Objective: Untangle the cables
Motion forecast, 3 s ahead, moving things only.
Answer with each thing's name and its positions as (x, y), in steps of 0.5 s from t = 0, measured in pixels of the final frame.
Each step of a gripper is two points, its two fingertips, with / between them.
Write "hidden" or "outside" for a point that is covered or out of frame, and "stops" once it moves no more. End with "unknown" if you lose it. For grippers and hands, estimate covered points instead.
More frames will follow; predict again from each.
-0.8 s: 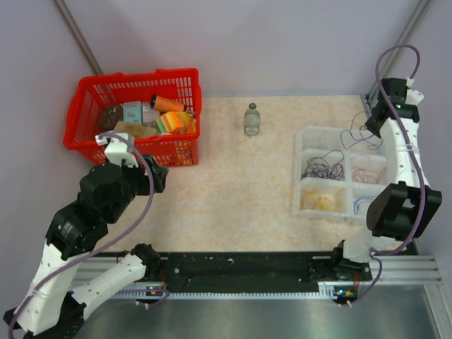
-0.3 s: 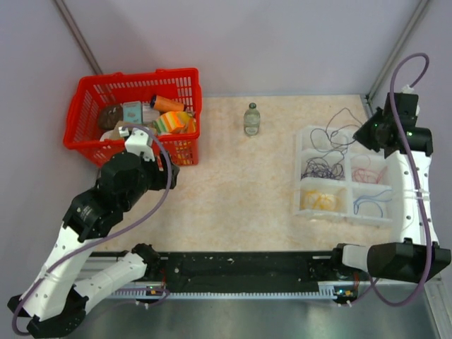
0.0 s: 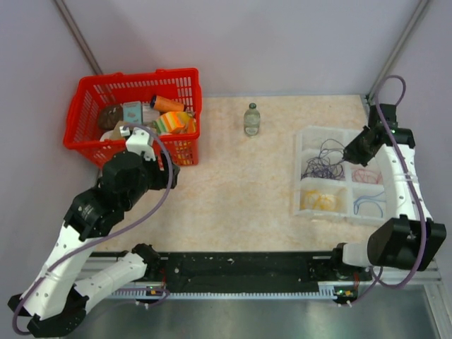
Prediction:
thin purple cable: (331, 155) (321, 157) (323, 166) (325, 169) stops
robot's left gripper: (157, 166)/(178, 167) (149, 165)/(171, 165) (146, 165)/(168, 165) (149, 164)/(171, 164) (151, 164)/(173, 164) (164, 157)/(187, 156) (179, 166)/(197, 169)
robot's right gripper: (345, 158)/(345, 159) (331, 168)/(331, 168) (332, 174)/(340, 178) (330, 143)/(351, 154) (328, 170)/(333, 172) (326, 136)/(353, 145) (325, 163)/(352, 164)

